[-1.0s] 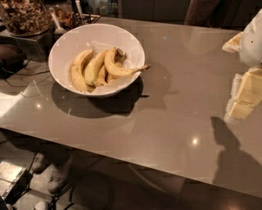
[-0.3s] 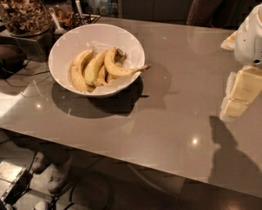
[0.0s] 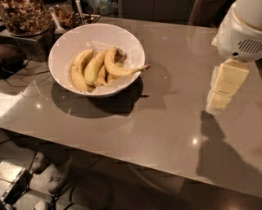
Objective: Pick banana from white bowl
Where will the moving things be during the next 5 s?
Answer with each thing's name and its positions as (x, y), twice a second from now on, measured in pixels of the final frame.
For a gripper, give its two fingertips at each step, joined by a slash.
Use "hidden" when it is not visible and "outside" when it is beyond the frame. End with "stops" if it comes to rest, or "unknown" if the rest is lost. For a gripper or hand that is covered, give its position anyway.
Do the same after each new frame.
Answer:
robot gripper: (213, 112)/(212, 43) (197, 105)/(197, 42) (186, 102)/(189, 41) (159, 96)/(165, 40) (149, 92)/(157, 39) (131, 86)/(141, 38) (114, 75)/(126, 36) (112, 74)/(127, 40) (110, 72)/(127, 45) (109, 76)/(125, 54) (109, 78)/(121, 64)

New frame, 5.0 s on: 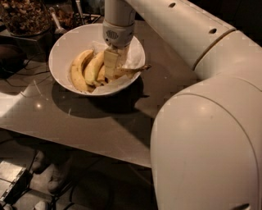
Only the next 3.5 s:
yellow banana with long stem: (118, 68) (119, 67) (118, 65) (118, 61) (117, 55) (117, 50) (115, 48) (113, 48)
robot gripper: (109, 78)/(121, 64) (111, 79)/(119, 67) (112, 76)/(119, 66) (113, 72)/(119, 61) (114, 67)/(119, 55) (117, 65)/(122, 51) (116, 64)/(121, 50) (114, 63)/(119, 49)

